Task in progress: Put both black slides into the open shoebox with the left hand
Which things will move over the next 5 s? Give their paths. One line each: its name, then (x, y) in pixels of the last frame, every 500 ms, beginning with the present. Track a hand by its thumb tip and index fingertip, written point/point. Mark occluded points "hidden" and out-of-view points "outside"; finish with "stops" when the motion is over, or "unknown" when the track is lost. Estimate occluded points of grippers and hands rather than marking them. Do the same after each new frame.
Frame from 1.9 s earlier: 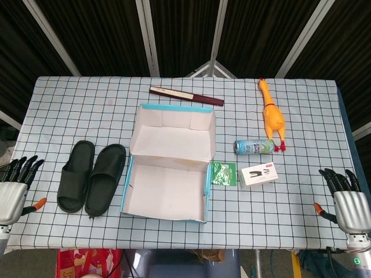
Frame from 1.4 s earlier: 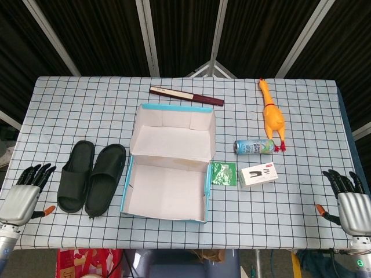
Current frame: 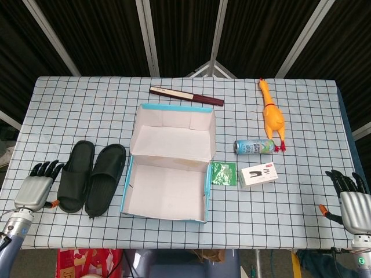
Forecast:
black slide sandal: (76, 177) (76, 177) (76, 177) (76, 177) (76, 178) (74, 178) (68, 175) (61, 167) (83, 150) (112, 151) (142, 162)
left robot hand: (59, 202)/(64, 164) (61, 200)/(67, 165) (64, 199)/(69, 165) (67, 199)/(71, 170) (66, 199)/(69, 171) (64, 199)/(66, 171) (58, 197)/(59, 169) (50, 191)/(52, 163) (60, 176)/(74, 155) (82, 167)/(112, 151) (112, 167)/(148, 159)

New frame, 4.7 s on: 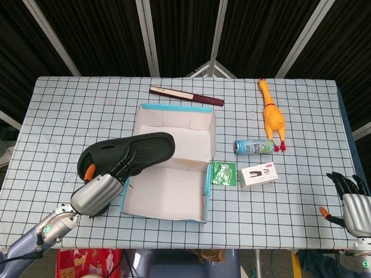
black slide sandal: (125, 156) (154, 166) (159, 167) (159, 170) (163, 169) (170, 169) (172, 167) (169, 169) (167, 174) (164, 170) (165, 166)
left robot hand: (93, 165)/(130, 151) (125, 168)/(159, 164) (134, 167)/(166, 168) (138, 169)/(167, 172) (144, 167)/(172, 171) (153, 166)/(178, 172) (156, 163)/(180, 169) (150, 169)/(173, 173) (145, 174)/(168, 177) (140, 173)/(164, 173) (141, 168)/(174, 169)

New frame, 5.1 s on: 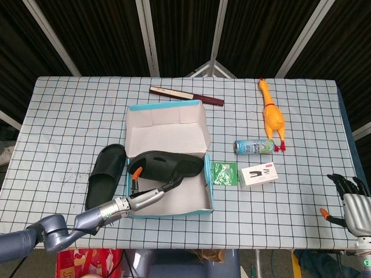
left robot hand: (141, 167)/(176, 169) (146, 169)/(183, 171) (146, 168)/(166, 168) (150, 167)/(172, 166) (143, 166)/(165, 161) (150, 166)/(173, 160) (148, 168)/(169, 162) (145, 173)/(165, 169) (140, 174)/(161, 166) (135, 178)/(161, 165) (94, 183)/(108, 153)

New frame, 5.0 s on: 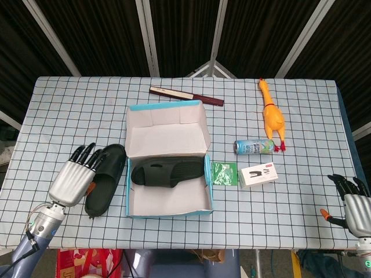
black slide sandal: (106, 180) (106, 180) (106, 180) (106, 180) (106, 180) (106, 180) (106, 179) (107, 179) (105, 177) (100, 165) (98, 143)
left robot hand: (94, 183)/(108, 153) (83, 180)/(94, 150) (92, 177)/(98, 147) (97, 179)/(106, 148) (99, 170)/(112, 142) (104, 177)/(116, 148) (105, 174)/(118, 148) (108, 174)/(119, 150) (105, 172)/(117, 147) (100, 163)/(115, 138) (96, 149)/(117, 122)
right robot hand: (321, 210)/(328, 176) (320, 210)/(326, 177) (319, 210)/(324, 176) (318, 210)/(323, 176) (317, 210)/(322, 177) stops

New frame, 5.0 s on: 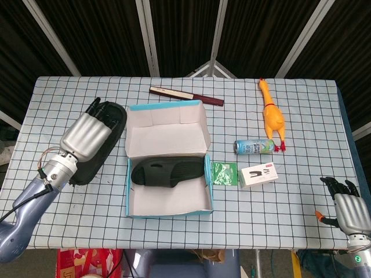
black slide sandal: (98, 143) (130, 143) (148, 172) (161, 177) (170, 182) (171, 186) (170, 188) (170, 190) (168, 193) (165, 192) (163, 190)
open blue shoebox: (169, 160) (169, 160) (169, 160) (169, 160) (169, 160) (169, 160) (169, 160) (169, 161) (168, 162) (164, 163) (161, 163)
left robot hand: (96, 149)/(117, 122) (123, 159)/(165, 133) (144, 186)/(184, 166) (158, 188)/(198, 171) (166, 193)/(207, 178) (168, 196)/(208, 183) (168, 199)/(208, 186) (169, 200)/(207, 188) (168, 203)/(205, 191) (166, 202)/(202, 189) (166, 197)/(203, 182)

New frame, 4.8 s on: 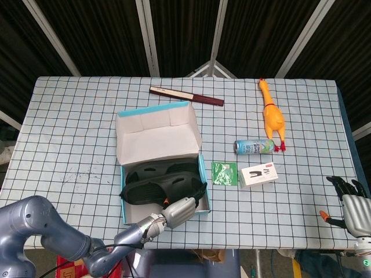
left robot hand: (166, 199)/(202, 185) (166, 194)/(205, 178) (163, 192)/(196, 180) (157, 198)/(175, 183) (150, 194)/(158, 176) (149, 191)/(153, 174) (151, 195)/(152, 180) (151, 194)/(154, 180) (132, 198)/(139, 175) (80, 189)/(81, 161) (44, 182)/(41, 152)

